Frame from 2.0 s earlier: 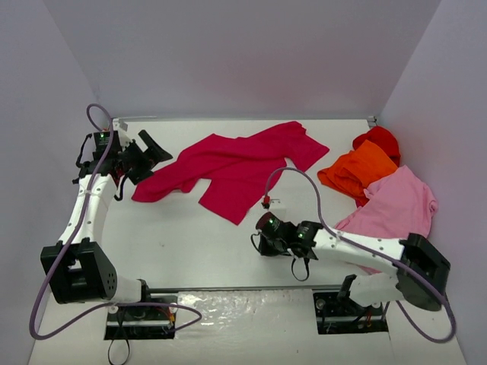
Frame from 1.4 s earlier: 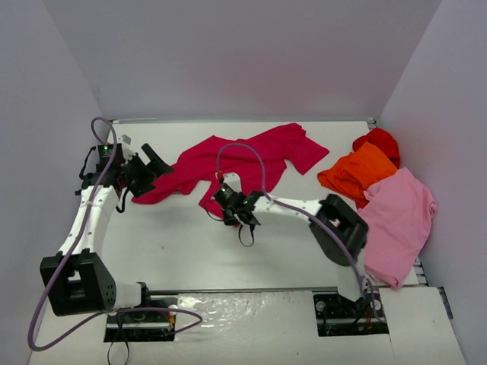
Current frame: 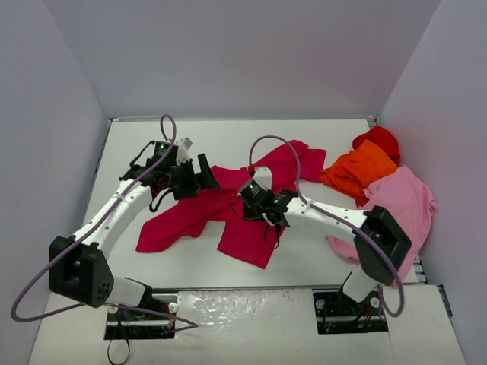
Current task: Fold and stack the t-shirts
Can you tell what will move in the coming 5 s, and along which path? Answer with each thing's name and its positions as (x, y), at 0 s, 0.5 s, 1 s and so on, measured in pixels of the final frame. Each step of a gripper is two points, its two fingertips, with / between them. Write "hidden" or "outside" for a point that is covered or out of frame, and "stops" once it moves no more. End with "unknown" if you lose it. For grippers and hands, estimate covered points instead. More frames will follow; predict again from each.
left gripper: (219, 189)/(185, 198) (211, 200)/(177, 211) (201, 223)/(166, 234) (196, 229)/(163, 239) (196, 232)/(161, 244) (196, 232)/(162, 244) (197, 235)/(163, 247) (196, 239)/(162, 250) (195, 240)/(161, 252) (193, 238)/(159, 250) (189, 219)/(151, 229)
right gripper: (245, 217)/(248, 220) (236, 205)/(239, 206) (239, 216)/(241, 218) (232, 204)/(234, 208) (214, 180)/(214, 201) (208, 187)/(207, 209) (206, 187)/(206, 206) (205, 194)/(206, 197) (191, 152)/(192, 159) (199, 157)/(202, 181) (240, 184)/(240, 212)

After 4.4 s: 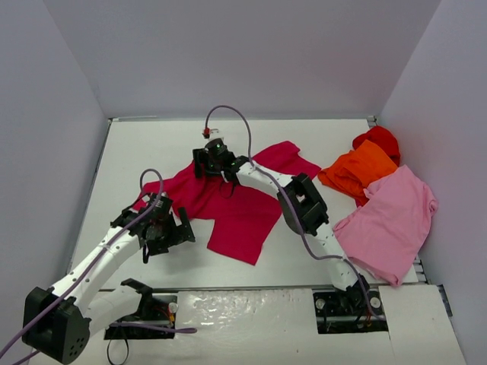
left gripper: (194, 241)/(161, 253) (189, 222)/(152, 232) (172, 214)/(134, 227) (162, 216)/(124, 231) (162, 216)/(125, 230) (163, 213)/(127, 225) (164, 193)/(138, 194) (150, 204)/(129, 199) (149, 207)/(127, 201) (146, 203)/(128, 199) (140, 199)/(129, 197)
right gripper: (194, 153)/(197, 177) (234, 180)/(235, 208) (234, 208)/(236, 237) (216, 223)/(226, 250) (208, 233)/(223, 258) (212, 242)/(227, 262) (221, 248)/(234, 260) (227, 254)/(234, 259) (230, 257)/(234, 259) (238, 251)/(241, 254) (251, 242)/(254, 244)

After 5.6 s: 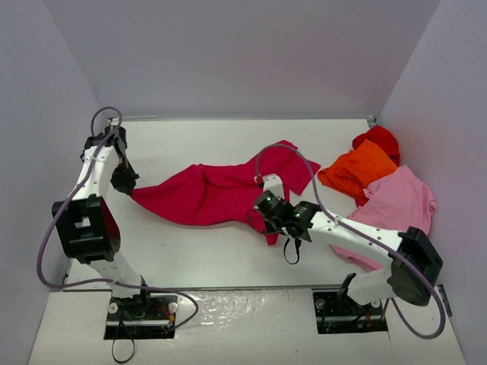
crimson t-shirt: (234, 190) (214, 181) (204, 156) (206, 157) (211, 170) (213, 176) (215, 179) (218, 182) (220, 185) (228, 181) (231, 179)
left gripper: (132, 194)/(129, 195) (108, 174)/(105, 175) (91, 136)/(88, 139) (92, 123)/(89, 126) (98, 121)/(95, 124) (120, 120)/(117, 122) (127, 118)/(124, 121) (132, 116)/(129, 119) (137, 114)/(134, 117) (144, 122)/(116, 127) (149, 133)/(112, 137)
right gripper: (266, 231)/(269, 233) (282, 182)/(284, 185) (301, 112)/(303, 115) (309, 82)/(311, 86) (314, 68)/(315, 72) (314, 71)/(315, 75) (317, 76)/(318, 80) (321, 79)/(322, 83) (325, 82)/(326, 86) (309, 100)/(337, 101) (287, 137)/(303, 139)

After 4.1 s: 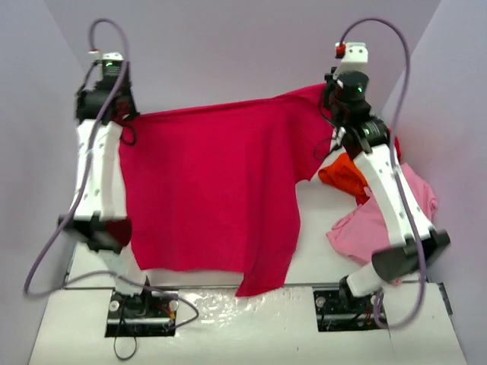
crimson t-shirt: (221, 186) (229, 180) (231, 179) (231, 179) (230, 178) (230, 185) (231, 188) (231, 188) (231, 191) (233, 199) (239, 215)
left gripper: (139, 114)/(135, 116) (146, 124)/(111, 130) (150, 135)/(113, 139) (164, 164)/(152, 166) (187, 192)/(184, 193) (192, 212)/(189, 213) (191, 212)/(188, 213) (190, 203)/(187, 204) (191, 211)/(188, 211) (191, 226)/(188, 227) (188, 230)/(171, 237)
right gripper: (326, 83)/(326, 87) (305, 104)/(340, 104) (282, 145)/(291, 149) (274, 184)/(277, 187) (266, 203)/(269, 204) (272, 226)/(275, 228) (268, 223)/(271, 224) (258, 204)/(261, 205) (260, 205)/(263, 206) (267, 216)/(270, 217) (264, 215)/(268, 217)

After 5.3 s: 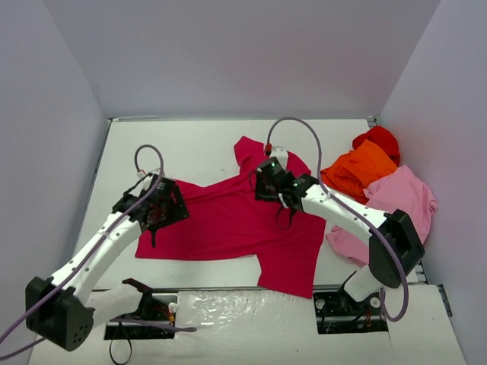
crimson t-shirt: (242, 218) (242, 218) (242, 218) (242, 218) (242, 218) (246, 214) (246, 212) (246, 213) (246, 213) (248, 211) (250, 209)
left gripper: (187, 217)/(154, 231) (180, 196)/(156, 206) (185, 201)/(170, 207) (191, 209)/(185, 212) (209, 222)/(205, 224) (212, 223)/(208, 224) stops
right gripper: (256, 198)/(261, 200) (250, 148)/(254, 152) (250, 143)/(253, 147) (250, 146)/(253, 149) (253, 146)/(255, 149) (270, 141)/(273, 143) (273, 132)/(277, 136) (262, 132)/(267, 137) (262, 142)/(265, 144) (272, 138)/(275, 141) (275, 136)/(278, 139)

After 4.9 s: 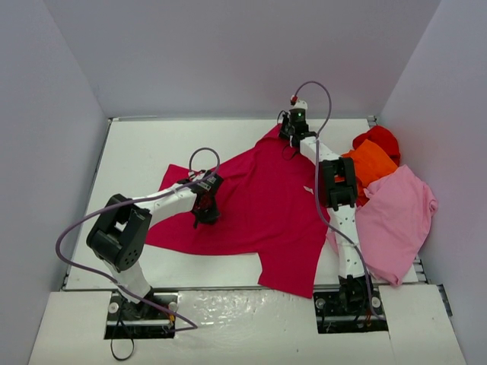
left gripper: (214, 222)/(210, 224) (213, 223)/(209, 225) (213, 224)/(209, 225) (214, 223)/(210, 224) (215, 222)/(212, 223) (217, 221)/(213, 223) (218, 221)/(214, 222) (217, 218)/(213, 220) (209, 177)/(205, 179) (184, 176)/(172, 176) (169, 197)/(151, 198)
right gripper: (279, 136)/(282, 138) (267, 131)/(271, 135) (264, 133)/(268, 137) (267, 141)/(270, 143) (269, 139)/(271, 141) (262, 128)/(265, 136) (249, 113)/(255, 128) (255, 129)/(260, 140) (262, 148)/(267, 157) (267, 184)/(271, 189) (271, 203)/(275, 207)

